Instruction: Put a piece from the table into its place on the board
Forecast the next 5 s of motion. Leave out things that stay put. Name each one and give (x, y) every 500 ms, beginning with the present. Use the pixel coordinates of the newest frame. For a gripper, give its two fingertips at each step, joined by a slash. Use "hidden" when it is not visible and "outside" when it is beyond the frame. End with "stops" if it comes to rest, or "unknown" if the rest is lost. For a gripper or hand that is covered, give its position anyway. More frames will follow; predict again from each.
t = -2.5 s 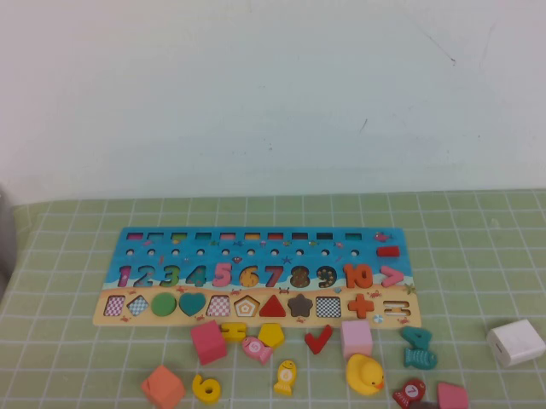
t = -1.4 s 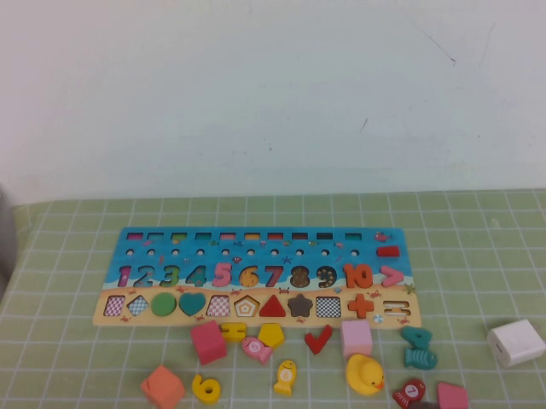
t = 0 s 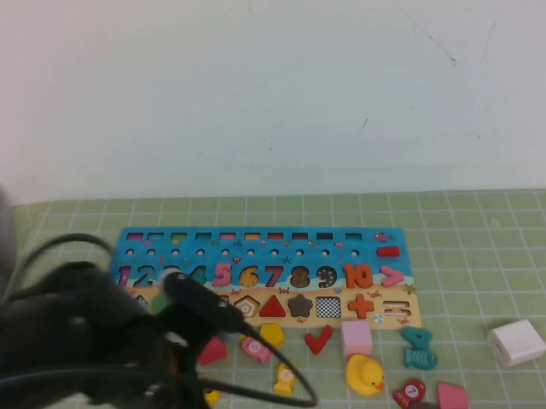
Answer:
yellow number 6 piece: (206, 389) hidden hidden hidden (206, 389) hidden hidden hidden hidden (248, 276) (248, 275)
robot's left gripper: outside outside (206, 398)/(241, 382) (198, 407)/(231, 390) (192, 400)/(223, 379) (196, 406)/(218, 392) (208, 370)/(231, 369) (208, 274)/(228, 282) (234, 268)/(250, 278) (241, 279)/(256, 289) (239, 277)/(255, 285)

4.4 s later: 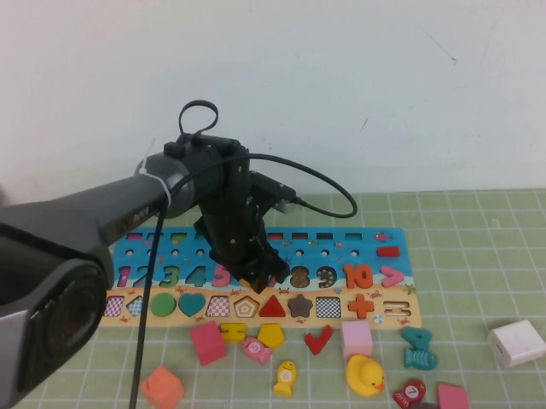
robot's left gripper: (243, 278)/(258, 287) (240, 279)/(255, 288) (235, 271)/(251, 280) (237, 274)/(255, 283) (234, 274)/(253, 283) (231, 262)/(250, 272) (232, 216)/(233, 216) (172, 244)/(172, 244) (60, 338)/(60, 339) outside outside

